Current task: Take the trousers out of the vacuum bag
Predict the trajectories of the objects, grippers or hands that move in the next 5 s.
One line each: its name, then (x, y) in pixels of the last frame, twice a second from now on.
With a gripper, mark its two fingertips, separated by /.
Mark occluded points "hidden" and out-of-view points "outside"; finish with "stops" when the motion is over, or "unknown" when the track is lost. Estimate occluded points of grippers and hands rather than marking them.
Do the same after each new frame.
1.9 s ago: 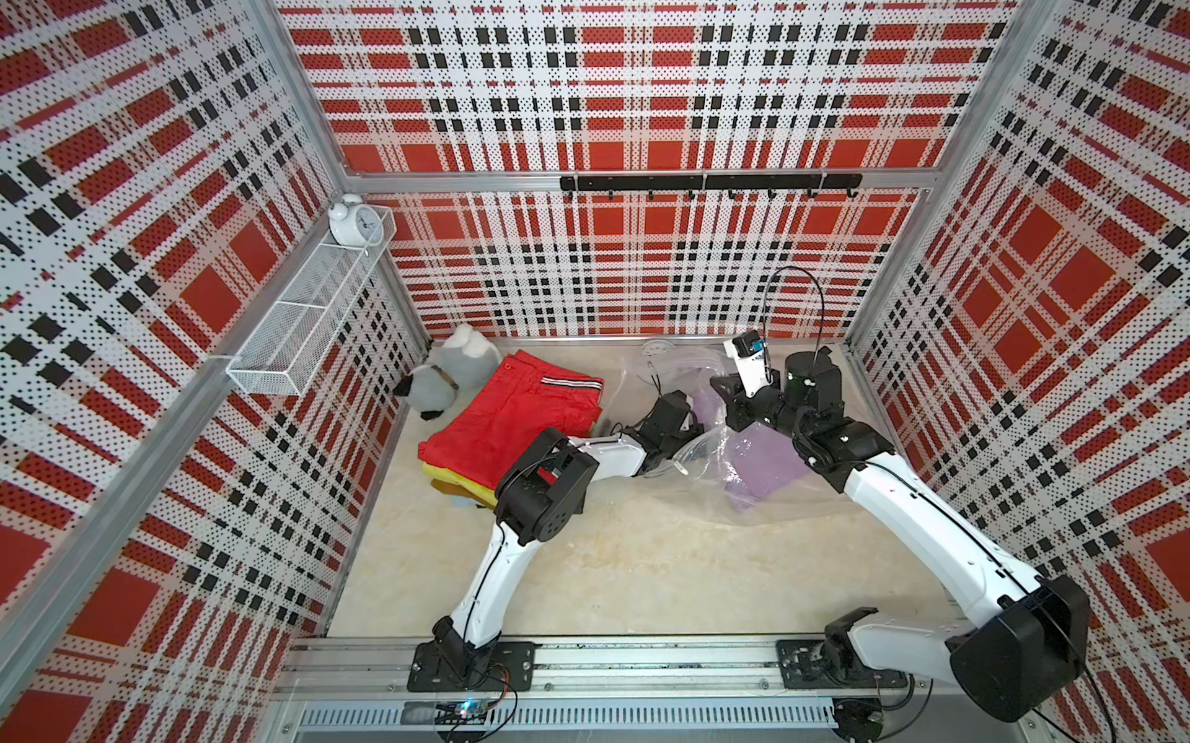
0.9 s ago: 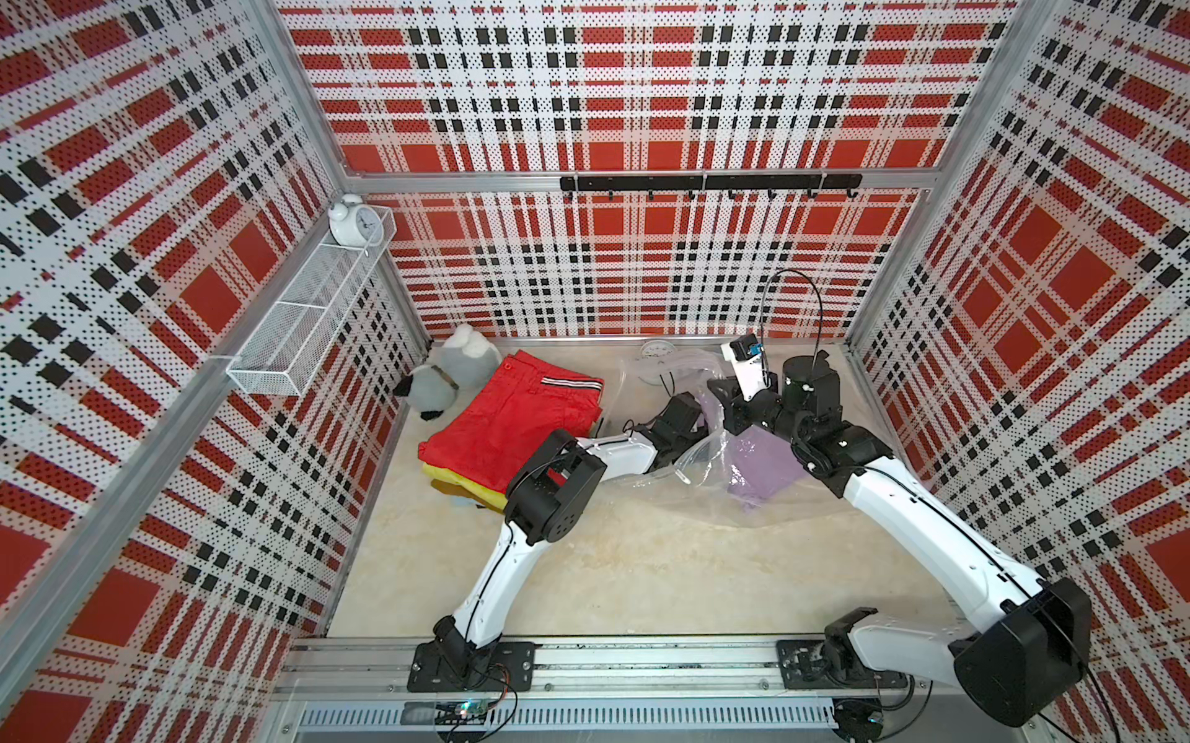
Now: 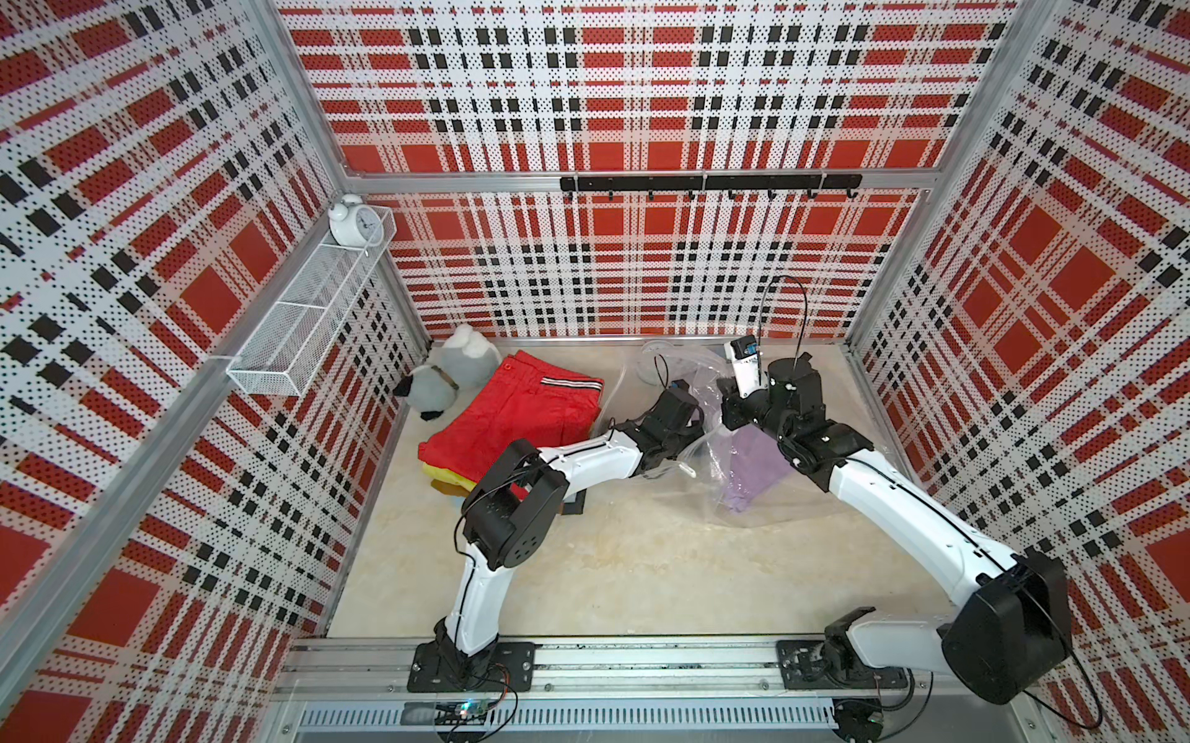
purple trousers: (734, 442) (724, 437) (713, 434) (708, 440) (704, 445) (703, 448) (703, 448) (710, 443) (716, 440) stops
clear vacuum bag: (731, 437) (735, 437) (738, 437) (739, 438) (742, 442) (745, 445) (749, 446) stops
robot's left gripper: (707, 438)/(710, 438) (692, 435)/(695, 435) (667, 409)/(670, 409) (654, 434)/(671, 432) (645, 453)/(666, 448) (650, 470)/(672, 464) (664, 472)/(683, 463) (680, 463)/(695, 454) (687, 453)/(698, 446) (691, 447)/(693, 446) (688, 415)/(692, 414)

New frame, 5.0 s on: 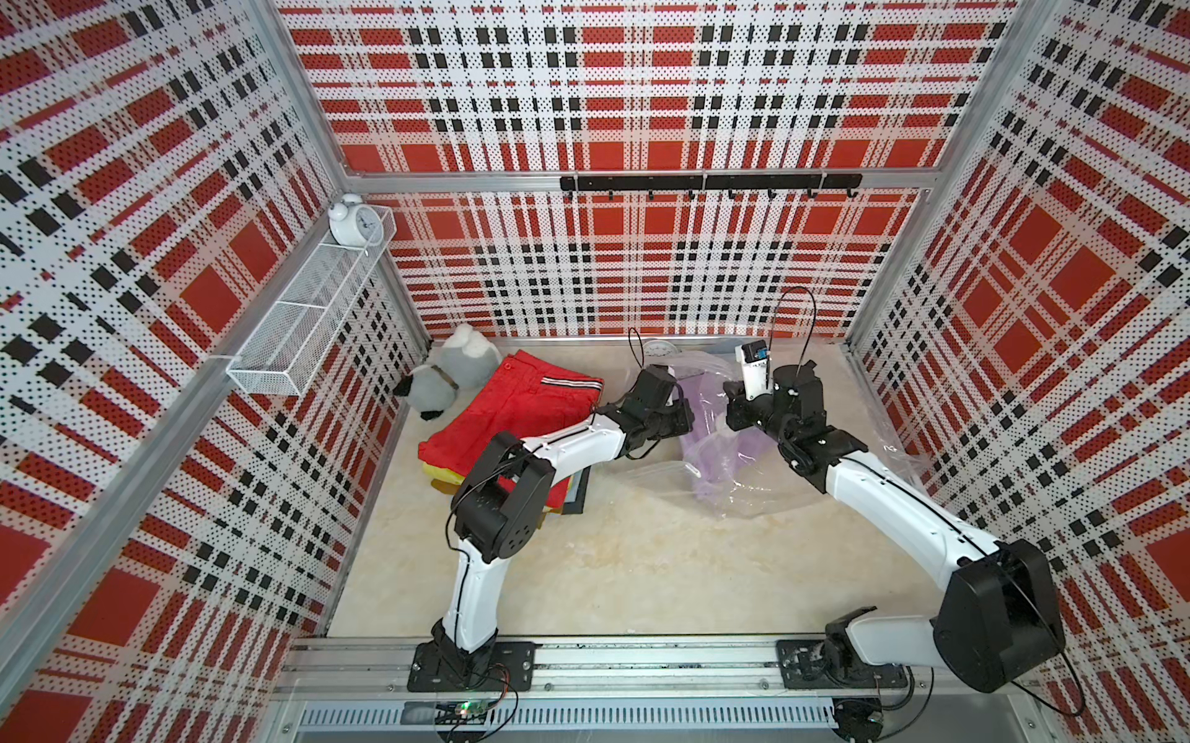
purple trousers: (714, 433) (686, 424) (669, 413) (658, 383) (624, 345) (589, 309) (563, 304) (553, 338) (550, 345) (545, 358) (536, 389)
robot's left gripper: (689, 417)/(692, 416) (673, 411)/(677, 411) (664, 371)/(668, 371) (647, 336)/(651, 335) (600, 294)/(603, 293) (566, 247)/(569, 246) (549, 259)/(551, 258) (538, 296)/(541, 295) (528, 302)/(530, 301) (521, 317)/(523, 316) (506, 359)/(509, 358)
robot's right gripper: (725, 386)/(726, 385) (736, 388)/(736, 388) (729, 396)/(729, 396) (741, 402)/(741, 402) (752, 406)/(753, 406) (766, 413)/(766, 413) stops

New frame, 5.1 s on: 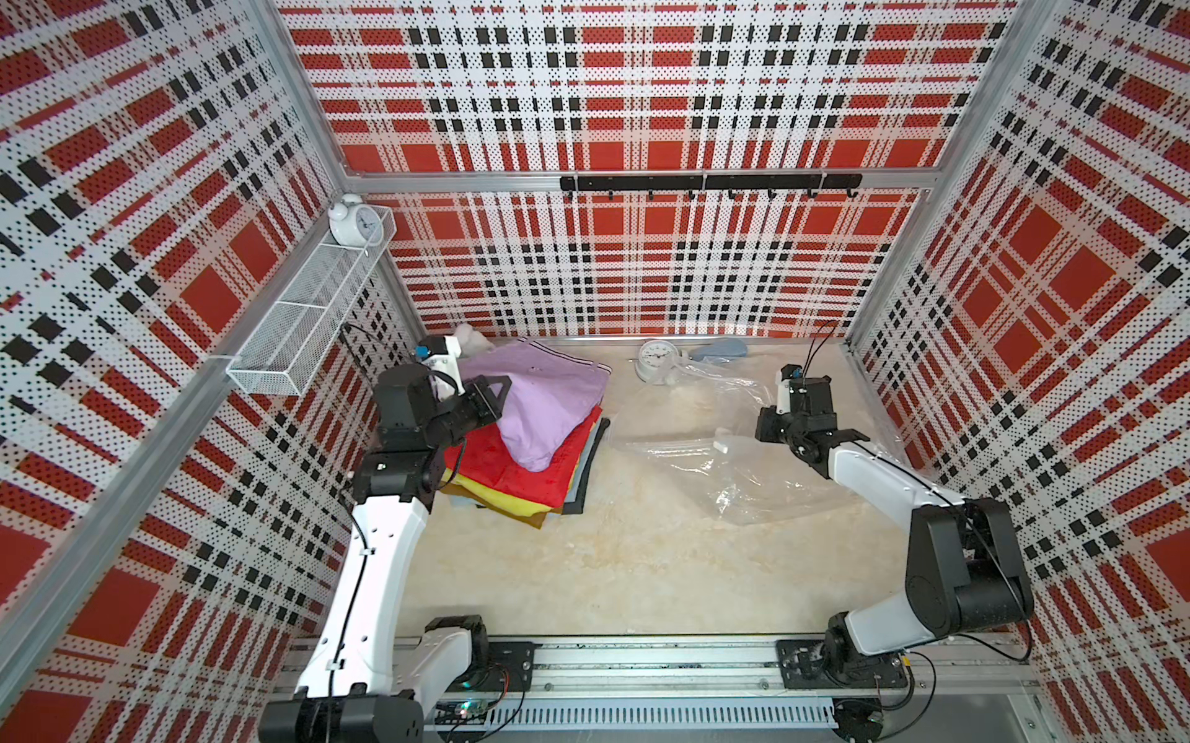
robot's left gripper: (505, 382)/(508, 380) (496, 428)/(498, 426) (473, 452)/(487, 441) (436, 431)/(469, 412) (428, 414)/(458, 394) (427, 428)/(456, 405) (434, 453)/(458, 426) (429, 446)/(449, 418) (436, 455)/(453, 425) (437, 455)/(450, 423) (453, 448)/(464, 423)
robot's right gripper: (764, 417)/(765, 417) (764, 417)/(764, 417) (762, 415)/(762, 416) (760, 409)/(769, 410) (754, 384)/(780, 382) (705, 386)/(732, 377) (636, 396)/(655, 389) (596, 403)/(611, 399) stops

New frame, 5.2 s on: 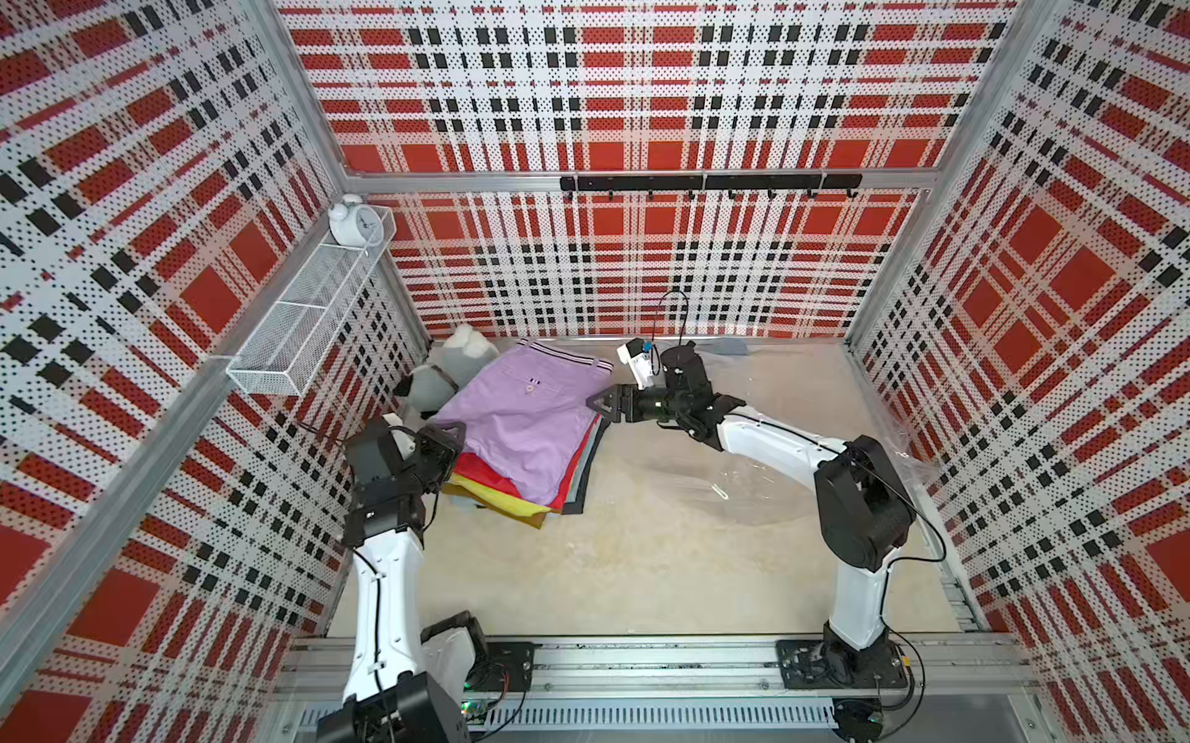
robot's left gripper: (457, 441)/(464, 424) (447, 412)/(452, 406) (445, 415)/(450, 410) (440, 415)/(445, 410) (428, 421)/(433, 416) (424, 426)/(429, 422) (421, 429)/(426, 425) (421, 431)/(426, 427) (422, 431)/(426, 427) (431, 425)/(433, 424) (443, 416)/(445, 415)
robot's right gripper: (586, 404)/(603, 402) (582, 404)/(597, 404) (575, 401)/(590, 402) (572, 400)/(586, 402) (570, 399)/(581, 400) (568, 400)/(580, 400) (566, 396)/(579, 396) (564, 396)/(576, 395) (567, 393)/(568, 393) (571, 375)/(572, 375) (584, 364)/(585, 364)

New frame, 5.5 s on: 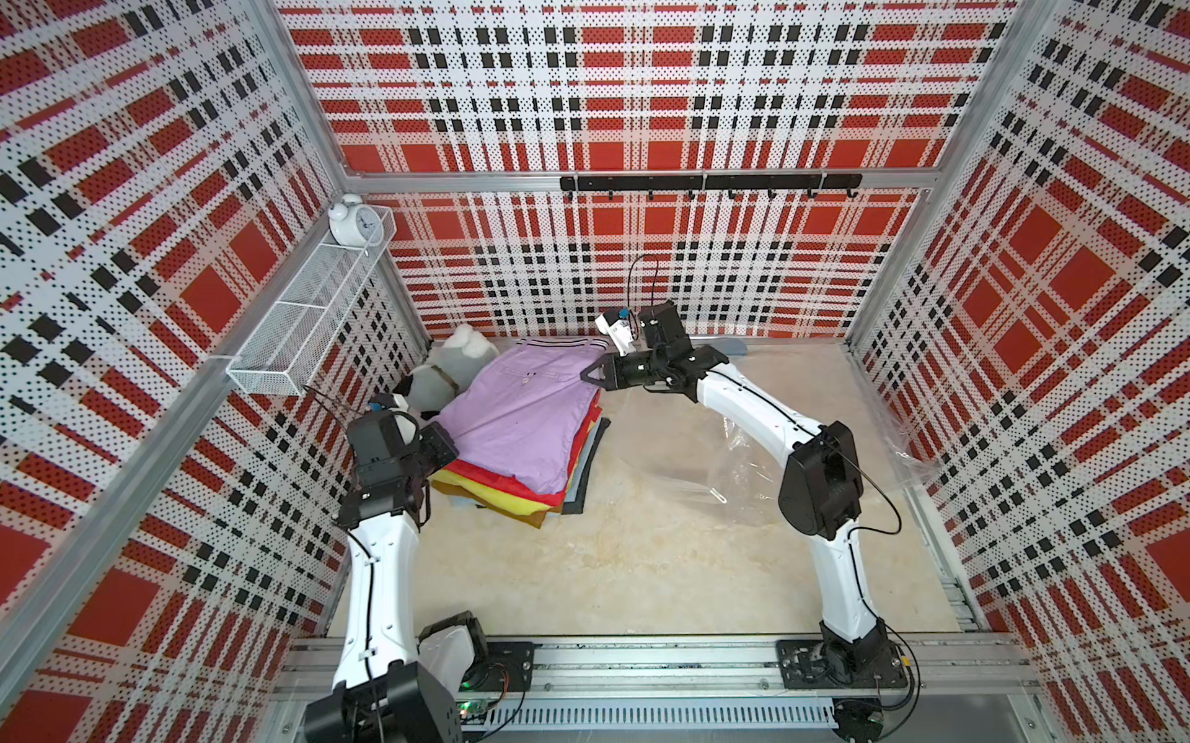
robot's left gripper: (441, 436)/(443, 435) (416, 450)/(434, 436) (386, 412)/(417, 390) (405, 383)/(437, 365) (438, 374)/(473, 359) (456, 382)/(493, 368) (419, 378)/(465, 362) (414, 383)/(460, 375) (437, 402)/(474, 395) (441, 397)/(475, 391) (464, 415)/(503, 412)
robot's right gripper: (585, 374)/(586, 374) (601, 394)/(620, 389) (590, 398)/(608, 386) (537, 457)/(549, 443) (547, 478)/(562, 461) (639, 392)/(666, 377) (723, 369)/(761, 364) (720, 372)/(759, 368) stops

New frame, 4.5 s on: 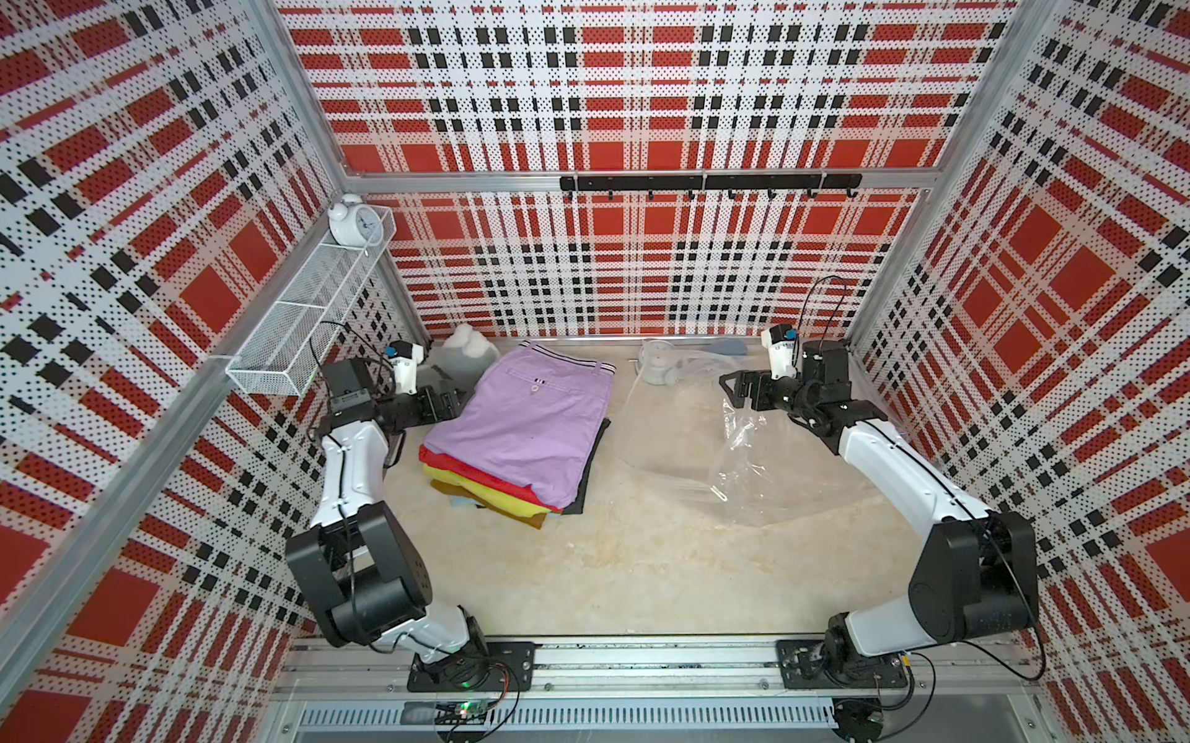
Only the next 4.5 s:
purple trousers: (528, 422) (532, 422) (550, 416) (581, 411) (606, 411) stops
stack of colourful folded clothes: (519, 437) (523, 437) (540, 436) (571, 434) (597, 433) stops
robot's left gripper: (441, 397)/(475, 391) (464, 415)/(503, 412) (493, 410)/(531, 405) (528, 412)/(566, 405) (528, 407)/(565, 397) (461, 379)/(503, 369) (470, 425)/(513, 420) (462, 441)/(508, 434) stops
robot's right gripper: (722, 380)/(758, 378) (726, 379)/(762, 377) (727, 379)/(763, 376) (736, 376)/(775, 374) (746, 365)/(788, 363) (794, 359)/(842, 365) (796, 405)/(842, 414) (787, 433)/(832, 438) stops

